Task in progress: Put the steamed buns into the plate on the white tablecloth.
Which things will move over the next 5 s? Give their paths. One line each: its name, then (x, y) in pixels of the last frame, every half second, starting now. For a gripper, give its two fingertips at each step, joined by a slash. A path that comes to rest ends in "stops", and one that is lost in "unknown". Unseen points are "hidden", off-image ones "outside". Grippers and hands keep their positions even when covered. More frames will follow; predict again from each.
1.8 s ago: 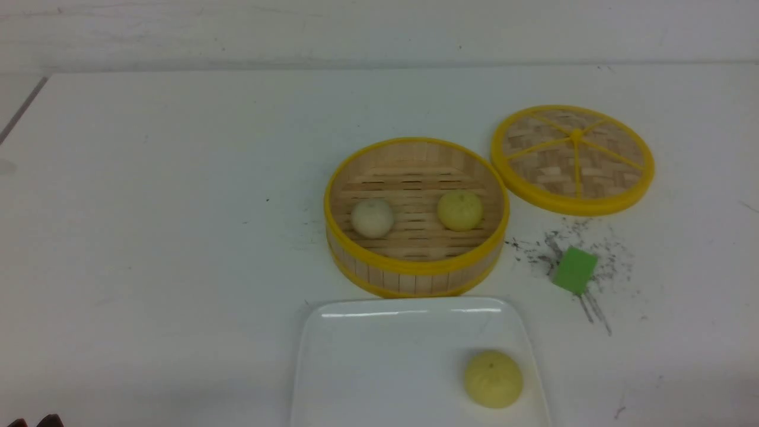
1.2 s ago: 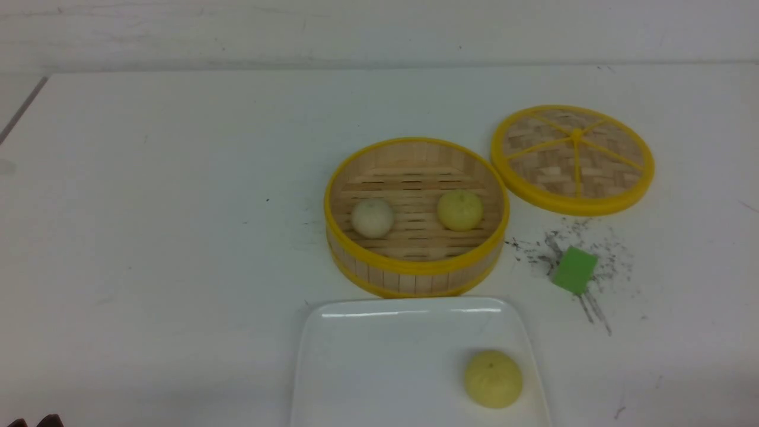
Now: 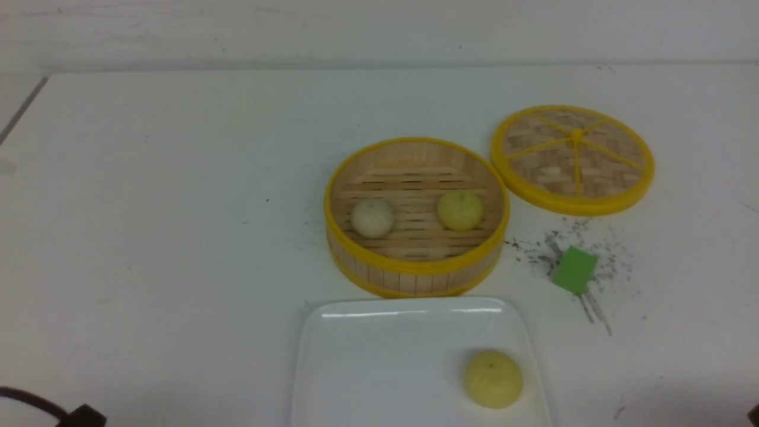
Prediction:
yellow steamed bun: (459, 210) (459, 210) (459, 210) (459, 210) (460, 209) (467, 206) (473, 203) (484, 321) (455, 421) stops
robot's left gripper: outside/(84, 421) (86, 409)/(79, 388) (62, 371)/(79, 359) outside outside outside outside/(175, 426) outside/(175, 424) (145, 418)/(172, 408) (144, 400)/(171, 389) (181, 245)/(211, 234)
robot's right gripper: outside outside outside (636, 269)/(639, 269) (481, 193)/(491, 190) (445, 192)/(476, 180) (463, 176)/(465, 175) (478, 305)/(481, 304) (411, 412)/(429, 403) (460, 313)/(499, 290) outside

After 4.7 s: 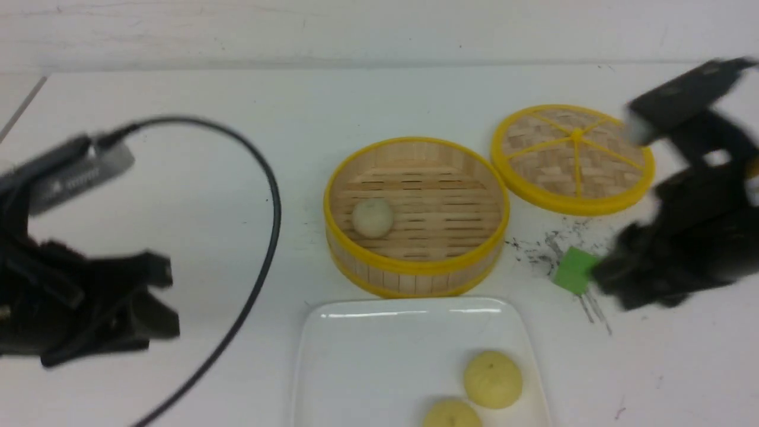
white steamed bun: (372, 217) (372, 217) (372, 217) (372, 217) (365, 204) (354, 222) (373, 388) (375, 391) stops
robot's left gripper: (146, 336)/(173, 325) (255, 216)/(290, 205) (363, 171)/(402, 178) (355, 202)/(389, 213) (368, 193)/(370, 194) (341, 215)/(344, 216) (373, 376)/(399, 381) (379, 336)/(428, 344) (393, 309)/(415, 312) (396, 303)/(396, 303) (396, 299)/(396, 300)
robot's right gripper: (577, 268)/(603, 254) outside outside outside (748, 268)/(751, 267) (732, 244)/(737, 243) outside outside outside outside outside

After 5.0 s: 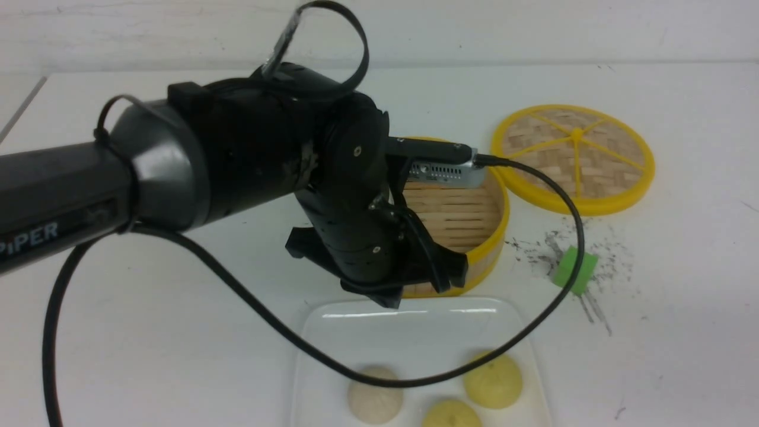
robot's left gripper: (396, 299)/(396, 300) (397, 297)/(398, 298) (370, 263)/(373, 264) (133, 149)/(136, 150) (89, 314)/(92, 315) (82, 292)/(87, 292) (110, 322)/(116, 323) (63, 376)/(70, 376) outside outside outside

